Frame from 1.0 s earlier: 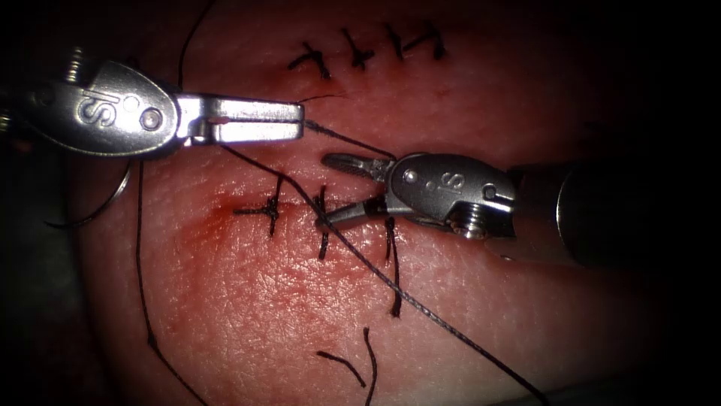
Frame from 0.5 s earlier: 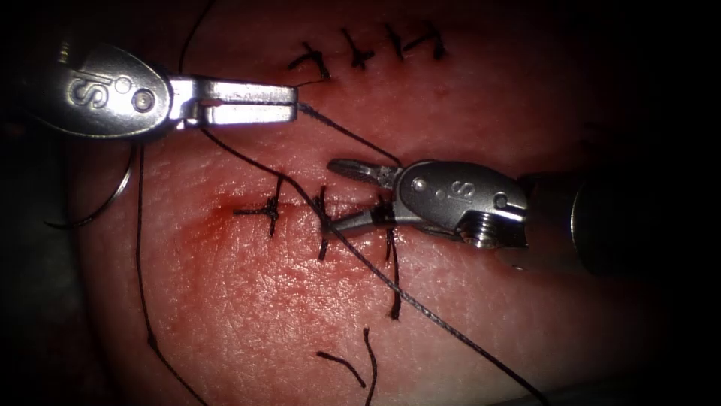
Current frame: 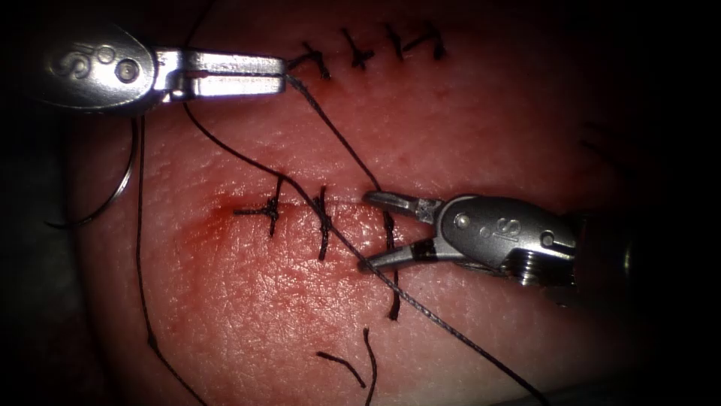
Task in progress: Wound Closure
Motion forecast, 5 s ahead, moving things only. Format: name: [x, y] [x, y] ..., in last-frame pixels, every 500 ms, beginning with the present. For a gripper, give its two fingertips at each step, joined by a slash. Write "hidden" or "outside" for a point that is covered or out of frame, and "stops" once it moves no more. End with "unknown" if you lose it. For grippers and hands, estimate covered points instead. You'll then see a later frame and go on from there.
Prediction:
short black suture thread: [327, 121] [322, 121] [323, 121] [323, 119] [322, 117] [331, 111] [357, 112] [446, 142] [523, 192] [582, 271] [582, 301]
long black suture thread: [321, 218] [320, 218] [320, 218] [319, 217] [319, 217] [320, 216] [321, 216] [323, 216] [335, 216] [365, 215] [377, 205]
left gripper: [285, 68]/[284, 85] [282, 54]/[281, 72] [285, 54]/[284, 72] [286, 52]/[284, 70] [286, 49]/[285, 67] [287, 44]/[287, 62] [308, 46]/[308, 64] [408, 77]/[407, 94] [497, 131]/[494, 147] [569, 220]/[565, 233] [570, 258]/[565, 269]
right gripper: [364, 196]/[360, 266] [390, 183]/[383, 250] [350, 169]/[336, 233] [337, 167]/[322, 228] [324, 165]/[308, 222] [324, 164]/[310, 211] [355, 170]/[343, 205] [489, 203]/[484, 218] [588, 226]/[586, 230] [633, 234]/[631, 238] [649, 242]/[647, 246]

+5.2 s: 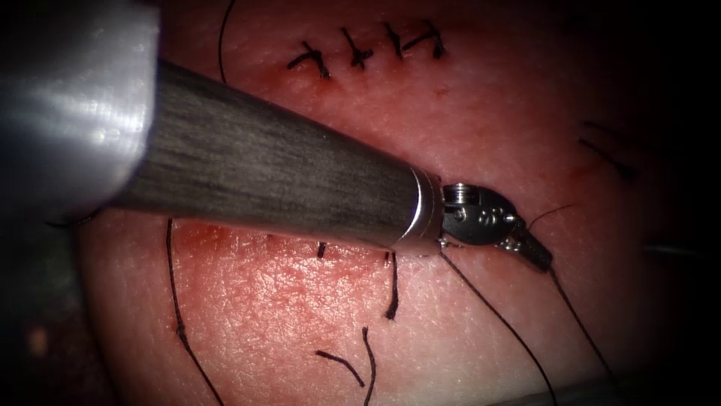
short black suture thread: [567, 300] [558, 297] [561, 307] [482, 352] stops
long black suture thread: [377, 200] [372, 180] [389, 164] [383, 180] [389, 193] [389, 197] [376, 203] [317, 234] [271, 245] [225, 257] [231, 251]
left gripper: [552, 259]/[546, 270] [546, 215]/[526, 268] [563, 135]/[532, 246] [591, 132]/[562, 227] [551, 164]/[534, 222] [530, 151]/[516, 217] [525, 187]/[513, 238] [471, 231]/[446, 314] [437, 266]/[414, 347] [403, 300]/[382, 380] [408, 302]/[395, 353]
right gripper: [648, 245]/[646, 249] [635, 244]/[633, 248] [625, 237]/[623, 241] [623, 240]/[621, 245] [621, 244]/[618, 248] [601, 227]/[594, 242] [601, 182]/[573, 240] [606, 182]/[577, 240] [599, 183]/[571, 241] [591, 185]/[564, 242] [591, 188]/[563, 245]

